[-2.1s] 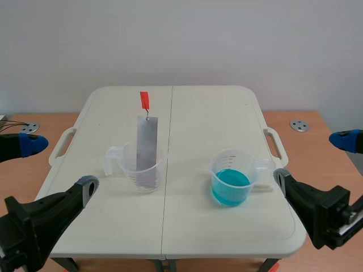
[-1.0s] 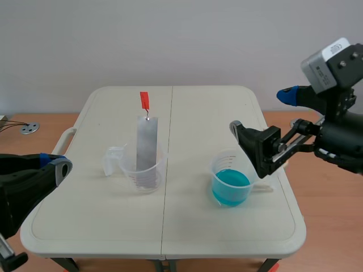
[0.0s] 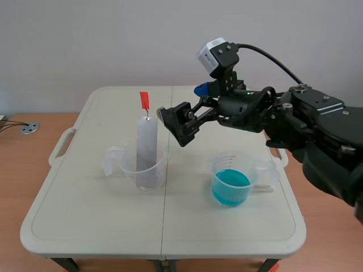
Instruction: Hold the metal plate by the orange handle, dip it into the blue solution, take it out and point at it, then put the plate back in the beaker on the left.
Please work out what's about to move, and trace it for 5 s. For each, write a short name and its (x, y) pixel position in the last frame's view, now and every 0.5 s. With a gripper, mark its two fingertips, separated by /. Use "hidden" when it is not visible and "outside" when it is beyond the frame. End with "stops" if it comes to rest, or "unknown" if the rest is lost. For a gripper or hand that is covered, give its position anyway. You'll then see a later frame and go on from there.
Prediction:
metal plate with orange handle: (147, 147) (147, 147) (147, 147) (147, 147) (146, 147) (143, 148) (136, 131) (134, 122) (162, 100) (198, 73) (218, 73)
robot's right gripper: (161, 111)/(195, 92) (132, 103)/(166, 86) (119, 105)/(154, 90) (129, 106)/(149, 96) (135, 102)/(143, 98) (132, 103)/(133, 102) (121, 91)/(122, 90) (116, 78)/(117, 77) (132, 33)/(133, 32) (189, 2)/(190, 1) outside

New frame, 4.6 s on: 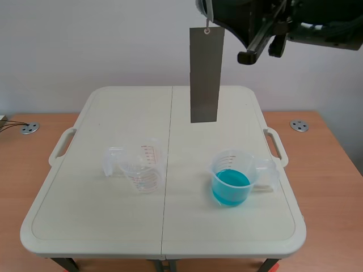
metal plate with orange handle: (205, 67) (221, 74) (236, 81) (251, 88) (250, 89) (250, 90) (249, 90) (249, 91) (249, 91) (249, 94) (248, 108)
robot's left gripper: outside outside outside outside (14, 145)/(14, 145) (99, 158)/(99, 158) (174, 155)/(174, 155) (193, 149)/(193, 149) (198, 143)/(198, 143) (177, 135)/(177, 135) (36, 137)/(36, 137)
robot's right gripper: outside (261, 1)/outside (252, 27)/(253, 27) (261, 20)/(262, 19) (259, 24)/(260, 23) (259, 24)/(260, 23) (259, 24)/(260, 23) (259, 24)/(260, 23) (259, 24)/(260, 23) (259, 24)/(260, 23) (265, 39)/(266, 38)

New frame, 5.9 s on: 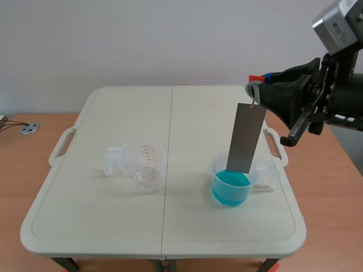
metal plate with orange handle: (246, 134) (245, 142) (243, 151) (242, 158) (242, 158) (242, 158) (241, 157) (240, 154) (239, 140) (237, 121) (235, 105)
robot's right gripper: (253, 87)/(254, 86) (247, 111)/(247, 111) (244, 131)/(245, 131) (244, 132)/(245, 131) (244, 131)/(245, 130) (244, 131)/(244, 130) (244, 131)/(244, 130) (243, 124)/(244, 123) (245, 99)/(246, 98) (244, 74)/(245, 72) (238, 50)/(239, 49)

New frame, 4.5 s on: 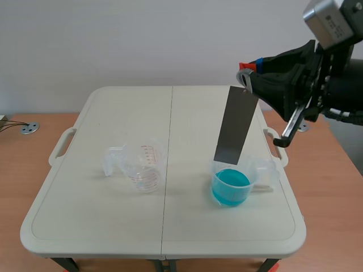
metal plate with orange handle: (237, 121) (235, 105) (233, 88) (236, 87) stops
robot's left gripper: outside outside (17, 159)/(17, 159) (75, 147)/(75, 147) (145, 150)/(145, 150) (183, 136)/(183, 136) (194, 142)/(194, 142) (196, 142)/(196, 142) (160, 140)/(160, 140) (44, 142)/(44, 142) outside
robot's right gripper: (244, 74)/(245, 72) (238, 50)/(239, 49) (242, 24)/(244, 22) stops

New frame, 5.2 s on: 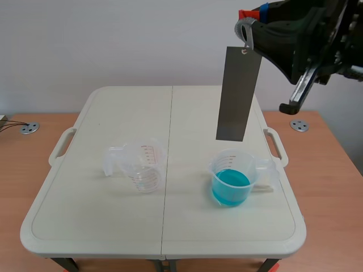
metal plate with orange handle: (238, 88) (223, 77) (205, 68) (175, 70) (149, 79) (132, 92) (132, 100) (132, 107) (133, 121) (135, 143) (136, 157)
robot's right gripper: (244, 25)/(245, 23) (239, 13)/(240, 12) outside (163, 5)/(164, 3) (130, 22)/(131, 21) (108, 33)/(109, 32) (99, 38)/(99, 37) (109, 58)/(110, 56) (113, 79)/(114, 78) (114, 106)/(115, 106) (116, 119)/(117, 118)

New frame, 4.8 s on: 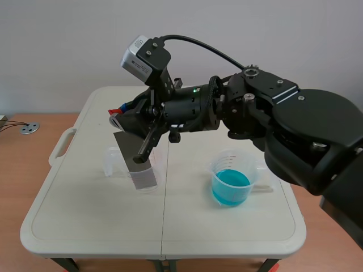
metal plate with orange handle: (136, 156) (137, 159) (139, 155) (141, 152) (143, 148) stops
robot's left gripper: outside outside outside outside outside outside outside outside outside/(52, 195) (8, 152)/(62, 189) (8, 153)/(62, 189)
robot's right gripper: (115, 118)/(116, 117) (118, 126)/(119, 124) (119, 126)/(122, 122) (106, 126)/(137, 96) (118, 116)/(154, 86) (157, 102)/(197, 76) (173, 130)/(218, 98) (203, 152)/(251, 120) (224, 166)/(275, 133) stops

